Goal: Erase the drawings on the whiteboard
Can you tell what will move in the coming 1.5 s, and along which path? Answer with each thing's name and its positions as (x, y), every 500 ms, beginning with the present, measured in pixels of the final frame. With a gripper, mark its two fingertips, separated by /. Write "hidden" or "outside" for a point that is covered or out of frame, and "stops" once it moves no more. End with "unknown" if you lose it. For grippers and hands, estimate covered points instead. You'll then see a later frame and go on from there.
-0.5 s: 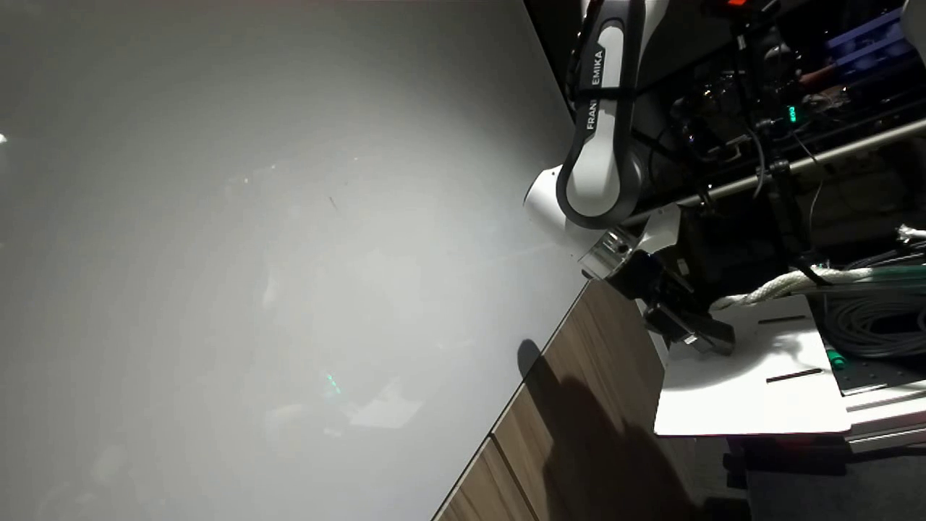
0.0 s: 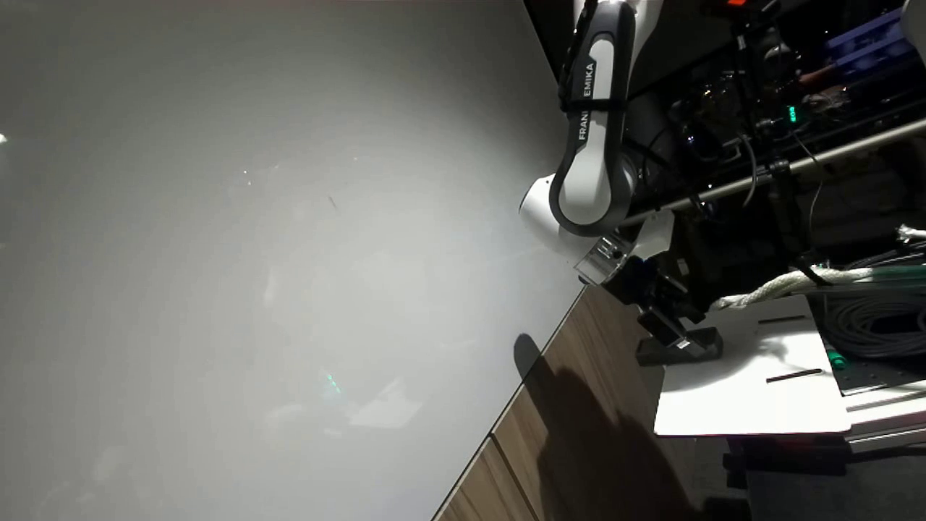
gripper: (700, 320)/(703, 351) (696, 321)/(698, 352) (686, 312)/(692, 345) (669, 285)/(675, 314)

